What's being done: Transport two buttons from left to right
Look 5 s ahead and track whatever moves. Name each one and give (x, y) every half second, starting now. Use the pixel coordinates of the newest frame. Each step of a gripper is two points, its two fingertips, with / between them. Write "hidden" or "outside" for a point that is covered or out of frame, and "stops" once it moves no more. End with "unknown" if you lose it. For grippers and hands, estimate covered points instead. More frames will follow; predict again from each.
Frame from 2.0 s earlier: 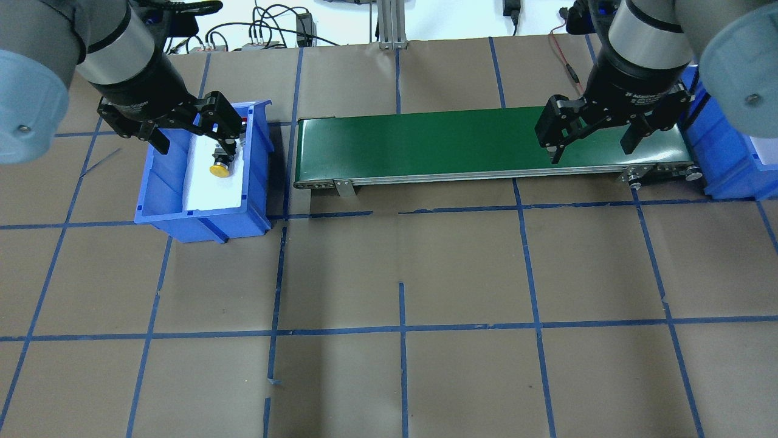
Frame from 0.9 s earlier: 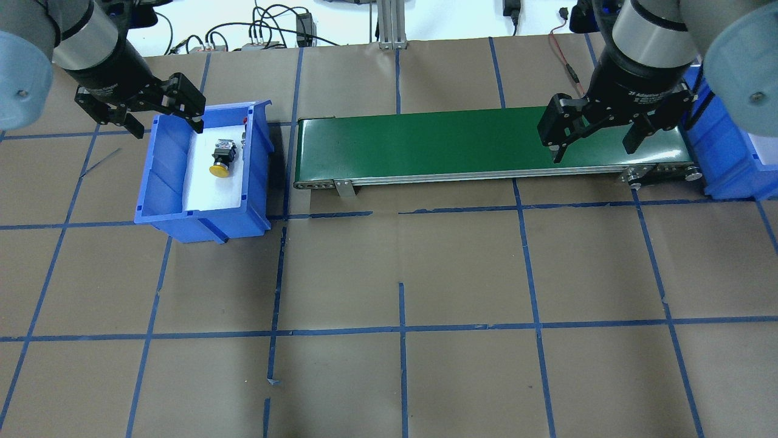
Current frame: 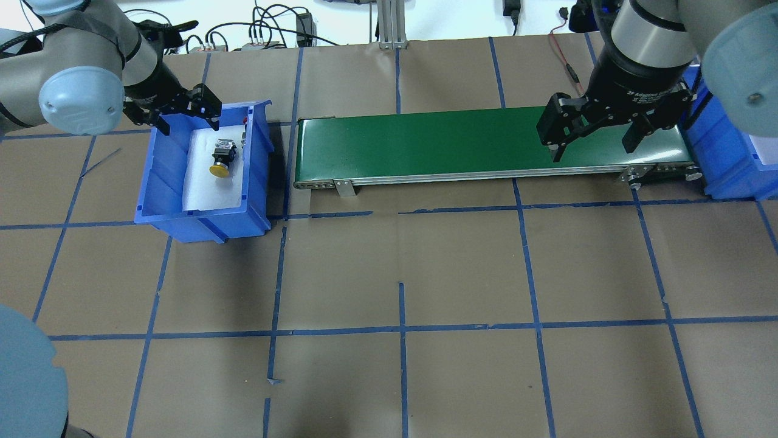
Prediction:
yellow push button: (222, 158) (222, 158) (222, 158) (222, 158) (222, 158) (222, 158) (217, 151) (209, 136) (242, 128) (301, 131) (330, 130)
robot's left gripper: (170, 131)/(215, 126) (181, 139)/(224, 135) (191, 145)/(232, 142) (196, 151)/(236, 147) (201, 156)/(239, 154) (211, 159)/(231, 158) (207, 152)/(225, 151) (188, 135)/(208, 134) (231, 124)/(251, 120) (301, 134)/(321, 128) (319, 130)/(337, 124)

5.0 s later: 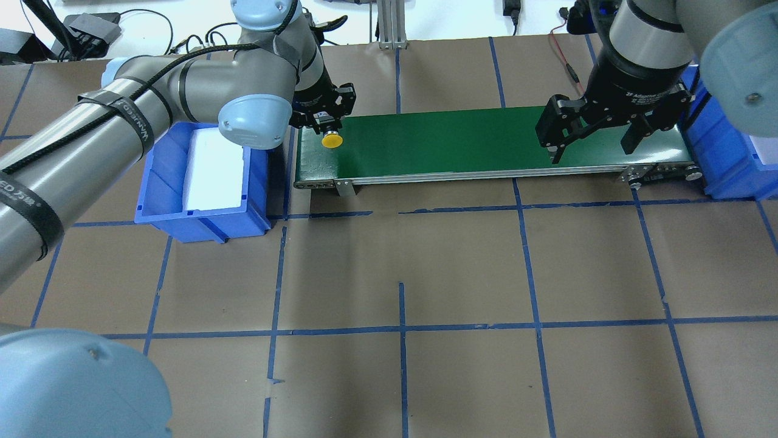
yellow push button: (331, 130) (330, 127) (331, 139) (339, 139) (345, 139) (352, 139) (359, 137) (366, 137) (373, 137) (380, 136) (387, 136)
robot's left gripper: (319, 129)/(337, 124) (317, 124)/(336, 119) (288, 119)/(332, 109) (208, 103)/(254, 103) (178, 98)/(222, 108) (187, 95)/(225, 114) (186, 106)/(225, 122) (181, 110)/(215, 130) (192, 104)/(211, 133) (208, 107)/(214, 139) (217, 113)/(222, 143)
robot's right gripper: (555, 158)/(622, 150) (555, 158)/(622, 150) (555, 162)/(621, 153) (554, 164)/(620, 156) (554, 164)/(620, 156) (554, 164)/(620, 156) (559, 158)/(626, 149) (560, 148)/(627, 138) (559, 147)/(626, 138) (550, 149)/(616, 139) (544, 149)/(609, 139)

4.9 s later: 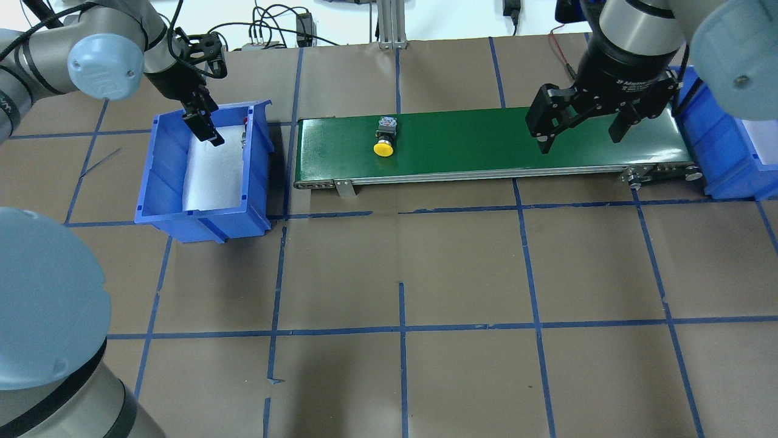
yellow push button: (385, 136) (393, 136) (400, 136) (406, 136) (413, 135) (419, 135) (425, 135) (432, 134) (439, 134) (447, 134) (473, 121)
robot's left gripper: (214, 112)/(219, 143) (231, 114)/(236, 144) (240, 113)/(242, 144) (241, 111)/(243, 143) (245, 111)/(246, 143) (247, 112)/(249, 144) (248, 114)/(249, 146) (249, 115)/(250, 146) (251, 121)/(252, 143) (250, 126)/(250, 135) (242, 116)/(242, 125)
robot's right gripper: (544, 148)/(610, 139) (544, 149)/(609, 139) (544, 148)/(609, 138) (541, 145)/(606, 136) (508, 135)/(568, 129) (451, 129)/(502, 128) (424, 109)/(471, 111) (418, 109)/(460, 111) (421, 118)/(462, 119) (433, 130)/(466, 129) (454, 123)/(473, 122)

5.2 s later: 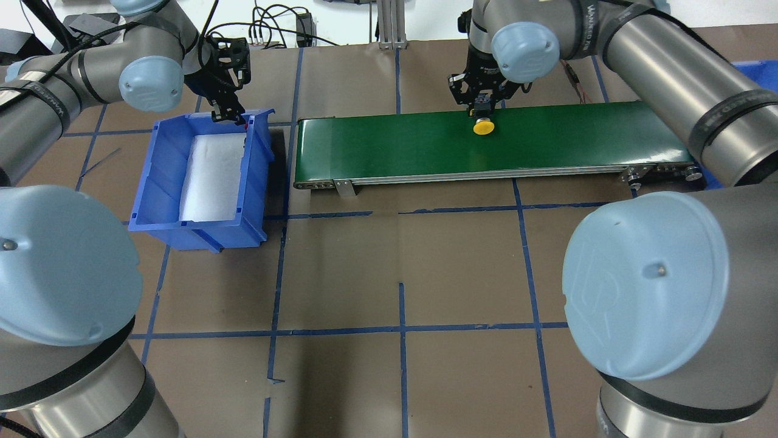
yellow push button: (483, 116) (593, 103) (704, 90) (776, 95) hidden hidden hidden (770, 148) (764, 150) stops
red push button: (243, 136) (243, 136) (243, 136) (243, 136) hidden hidden hidden (239, 136) (236, 128) (238, 108) (248, 87)
robot's left gripper: (241, 114)/(241, 123) (245, 115)/(246, 134) (248, 113)/(250, 145) (249, 115)/(251, 147) (251, 123)/(252, 154) (252, 125)/(253, 156) (254, 129)/(255, 154) (252, 126)/(252, 152) (242, 115)/(243, 143) (224, 93)/(225, 123) (245, 76)/(249, 107)
robot's right gripper: (473, 112)/(492, 111) (558, 81)/(579, 78) (672, 78)/(694, 72) (763, 98)/outside outside (775, 133)/outside (763, 142)/outside (754, 147)/(773, 145) (746, 151)/(765, 149) stops

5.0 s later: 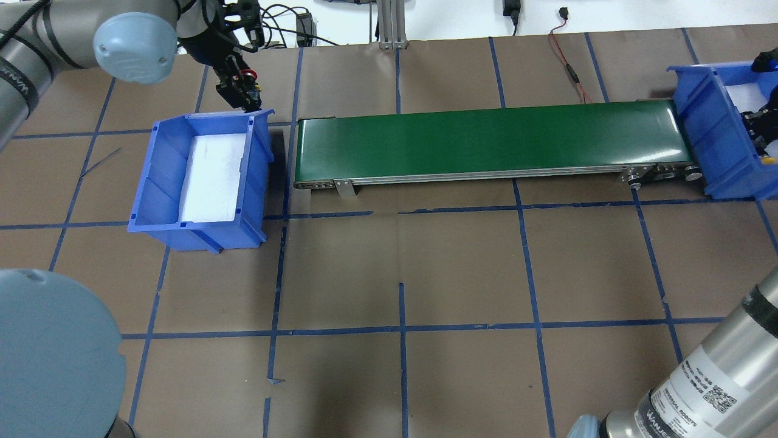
red push button: (248, 86) (319, 111) (342, 129) (345, 128) (351, 128) (358, 128) (364, 127) (370, 127) (377, 127) (383, 127) (390, 126)
robot's left gripper: (247, 76)/(252, 107) (318, 97)/(325, 125) (328, 104)/(339, 136) (285, 90)/(300, 122) (201, 90)/(215, 120) (174, 116)/(189, 142) (178, 127)/(193, 152) (177, 127)/(192, 152) (170, 128)/(184, 153) (168, 129)/(182, 154) (182, 116)/(197, 142)
robot's right gripper: (740, 149)/(759, 147) (738, 149)/(759, 147) (743, 141)/(768, 138) outside (764, 79)/outside (691, 49)/(735, 35) (622, 38)/(673, 26) (586, 34)/(641, 23) (552, 48)/(609, 37) (548, 57)/(606, 47) (537, 61)/(596, 50)

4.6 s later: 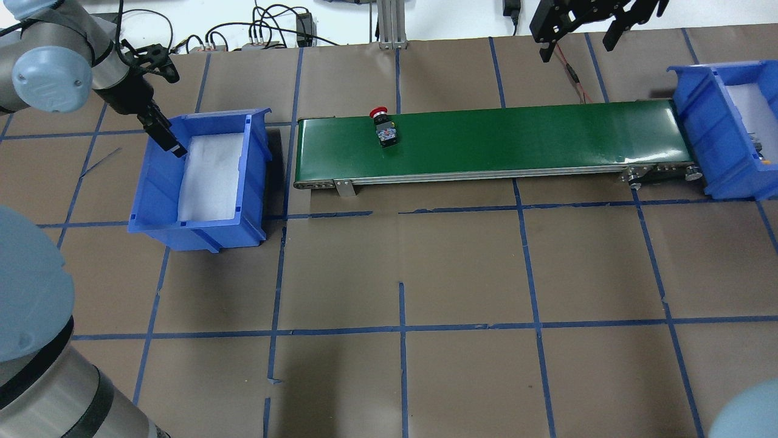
red push button: (384, 127) (391, 126) (398, 125) (404, 125) (411, 125) (418, 125) (425, 125) (432, 124) (446, 119) (478, 102) (511, 84)
robot's left gripper: (168, 129)/(182, 153) (186, 110)/(201, 137) (181, 97)/(206, 122) (185, 103)/(226, 118) (187, 126)/(234, 130) (176, 138)/(227, 142) (168, 133)/(220, 138) (155, 151)/(209, 156) (162, 155)/(215, 156) stops
robot's right gripper: (546, 58)/(604, 48) (535, 63)/(592, 51) (508, 83)/(562, 71) (462, 107)/(510, 92) (435, 121)/(479, 106) (421, 128)/(461, 113) (419, 134)/(458, 119) (419, 137)/(458, 122) (423, 140)/(457, 127) (434, 136)/(453, 129) (471, 104)/(489, 99)

